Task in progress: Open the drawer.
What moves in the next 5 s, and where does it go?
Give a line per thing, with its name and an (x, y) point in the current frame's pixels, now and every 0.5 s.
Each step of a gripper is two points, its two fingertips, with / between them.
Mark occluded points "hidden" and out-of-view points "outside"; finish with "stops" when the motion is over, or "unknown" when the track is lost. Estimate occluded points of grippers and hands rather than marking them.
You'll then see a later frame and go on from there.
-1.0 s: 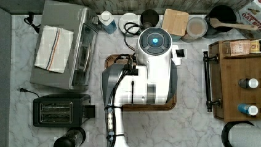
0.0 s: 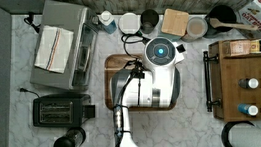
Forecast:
wooden drawer with black handle: (237, 81) (237, 81) (237, 81) (237, 81) (237, 81) (237, 81) (237, 81) (236, 81) (235, 81) (234, 81) (228, 81)
gripper: (164, 71)/(145, 64) (179, 71)/(160, 71) (202, 74)/(182, 73) (216, 76)/(196, 76) (217, 77)/(198, 79) (218, 73)/(199, 74) (216, 74)/(197, 75) (215, 78)/(197, 77) (211, 85)/(195, 84) (207, 86)/(191, 85) (200, 87)/(184, 88)

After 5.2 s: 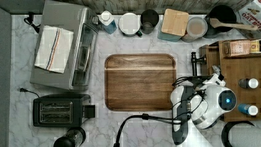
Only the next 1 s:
wooden drawer with black handle: (226, 81) (215, 82) (203, 82)
small bag of chips: (231, 71) (220, 72) (208, 72)
gripper: (199, 87)/(183, 87) (187, 87)/(171, 86) (170, 87)/(155, 85)

